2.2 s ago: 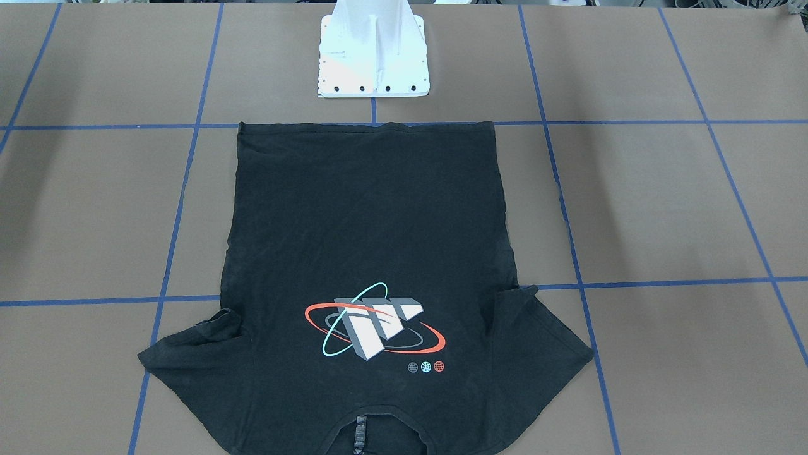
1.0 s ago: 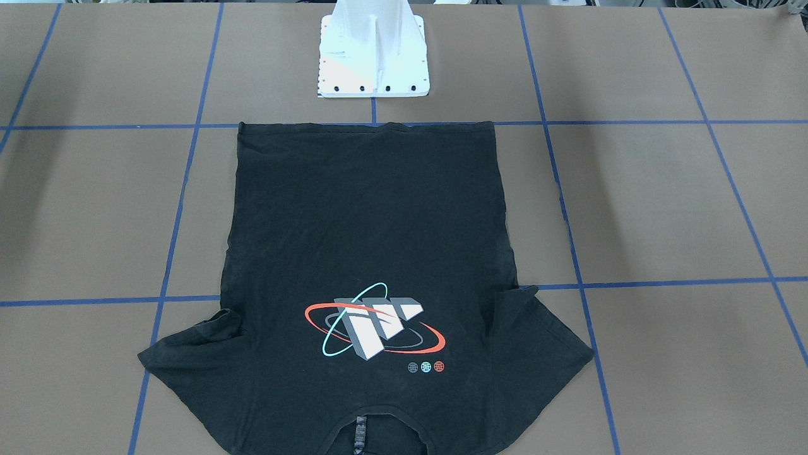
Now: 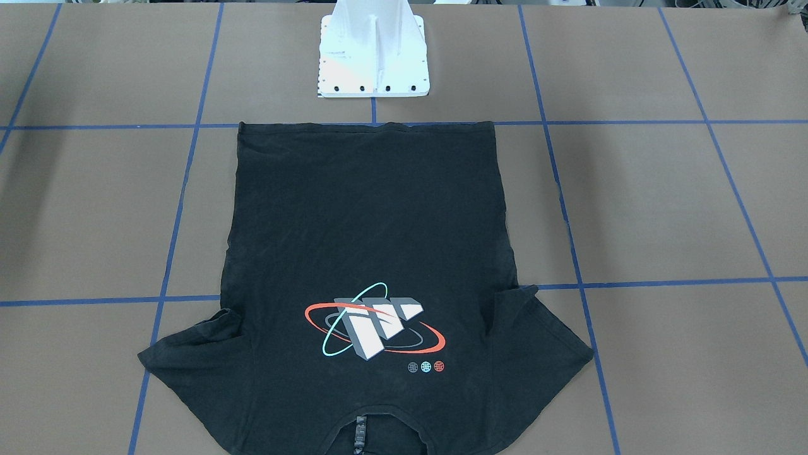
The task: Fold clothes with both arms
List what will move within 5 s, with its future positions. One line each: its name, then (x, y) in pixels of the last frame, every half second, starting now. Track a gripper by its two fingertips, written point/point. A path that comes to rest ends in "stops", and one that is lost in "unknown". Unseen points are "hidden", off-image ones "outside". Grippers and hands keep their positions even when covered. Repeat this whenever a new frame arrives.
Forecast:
robot's left gripper: outside outside (806, 264)/(745, 240) (700, 314)/(647, 298) (640, 340)/(593, 331) (613, 349)/(570, 345) (606, 356)/(570, 353) (609, 359)/(576, 358) (603, 360)/(581, 359) (591, 360)/(585, 360) (593, 359)/(587, 359)
robot's right gripper: outside outside outside outside (41, 276)/outside (47, 279)/outside stops

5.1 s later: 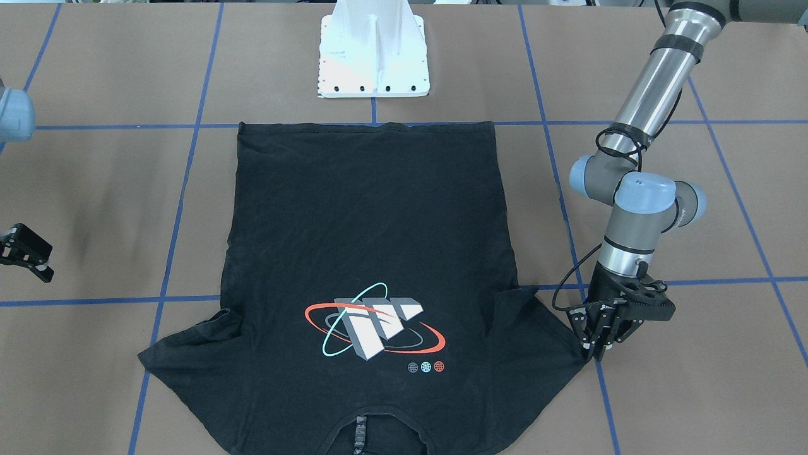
robot's left gripper: (595, 359)/(585, 358) (595, 358)/(585, 357) (595, 357)/(586, 356) (587, 356)/(587, 356) (553, 360)/(552, 360) (475, 358)/(475, 358) (425, 333)/(425, 333) (429, 329)/(414, 328) (450, 325)/(402, 317) stops
robot's right gripper: (49, 279)/outside (49, 279)/outside (49, 278)/outside (49, 278)/outside (49, 278)/outside (50, 278)/outside (50, 279)/outside (54, 280)/outside (101, 325)/(45, 335) (147, 345)/(96, 354) (163, 353)/(122, 360)

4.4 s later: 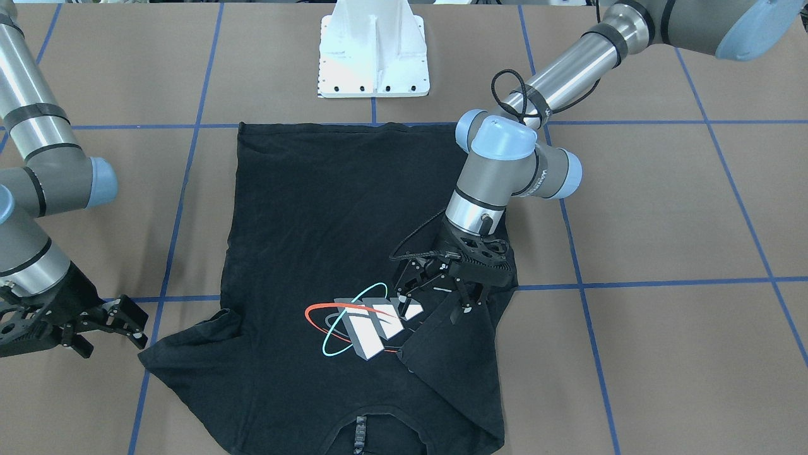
robot's left gripper: (451, 322)/(403, 314) (452, 321)/(404, 313) (453, 321)/(405, 312) (453, 321)/(405, 313) (467, 322)/(419, 311) (495, 323)/(447, 309) (503, 323)/(455, 309) (506, 325)/(457, 310) (507, 326)/(458, 311) (526, 302)/(477, 287) (516, 242)/(471, 226)
robot's right gripper: (142, 345)/(91, 354) (162, 352)/(118, 359) (166, 356)/(134, 362) (150, 362)/(149, 362) (152, 377)/(152, 377) (216, 382)/(215, 382) (295, 378)/(294, 378) (322, 372)/(320, 372) (356, 377)/(316, 373) (338, 330)/(285, 325) (257, 238)/(207, 237)

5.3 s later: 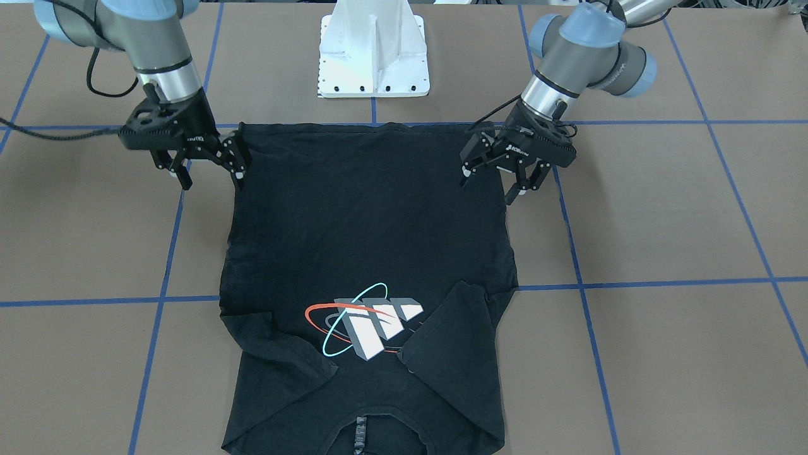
robot's left gripper: (505, 205)/(464, 190) (499, 155)/(463, 144) (502, 134)/(467, 125) (501, 129)/(467, 120) (493, 129)/(471, 123) (486, 128)/(478, 126) (480, 127)/(480, 127) stops
robot's right gripper: (241, 192)/(193, 192) (253, 139)/(209, 138) (263, 119)/(220, 120) (264, 116)/(221, 118) (264, 116)/(222, 117) (265, 115)/(222, 117) (267, 114)/(225, 115) (267, 120)/(225, 120) (260, 127)/(221, 126) (260, 131)/(228, 131) (258, 130)/(235, 129)

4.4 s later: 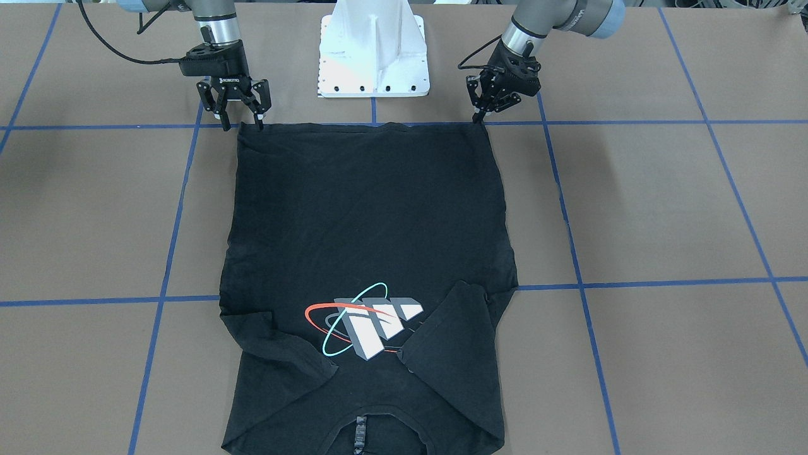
black printed T-shirt: (366, 291) (366, 291) (366, 291) (366, 289) (367, 286) (367, 283) (372, 257) (377, 231) (381, 205) (380, 229) (376, 254)
robot's left gripper: (475, 124)/(475, 123) (475, 124)/(475, 124) (475, 124)/(475, 124) (475, 124)/(475, 124) (477, 125)/(477, 125) (487, 102)/(487, 102) (501, 57)/(501, 57) (499, 24)/(499, 24) (496, 65)/(496, 64) (519, 134)/(519, 134) (532, 186)/(532, 186)
robot's right gripper: (261, 130)/(226, 130) (258, 130)/(235, 130) (254, 128)/(232, 127) (250, 126)/(240, 126) (250, 118)/(250, 118) (246, 106)/(246, 106) (265, 52)/(265, 52) (281, 6)/(281, 6) (280, 24)/(279, 24) (257, 54)/(257, 55) (225, 115)/(225, 115)

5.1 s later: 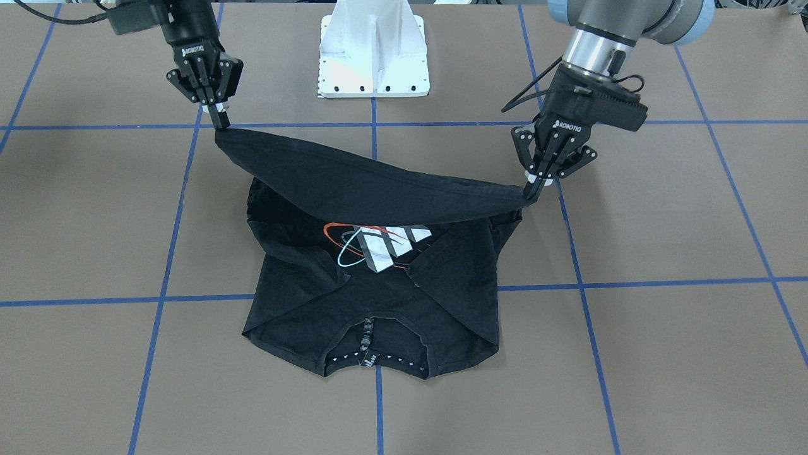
black printed T-shirt: (375, 259) (374, 266) (373, 272) (372, 277) stops
robot's left gripper: (530, 198)/(530, 198) (526, 244)/(526, 244) (522, 289)/(521, 289) (526, 322)/(525, 322) (529, 343)/(528, 343) (529, 348)/(529, 348) (527, 354)/(525, 354) (550, 347)/(501, 338) (569, 278)/(521, 262) (544, 242)/(501, 225) (537, 226)/(498, 210)
robot's right gripper: (224, 130)/(223, 130) (222, 203)/(222, 203) (208, 261)/(208, 261) (209, 305)/(209, 305) (205, 314)/(204, 314) (201, 318)/(200, 317) (199, 320)/(198, 319) (220, 320)/(198, 314) (229, 288)/(177, 282) (227, 278)/(175, 273) (227, 277)/(175, 273)

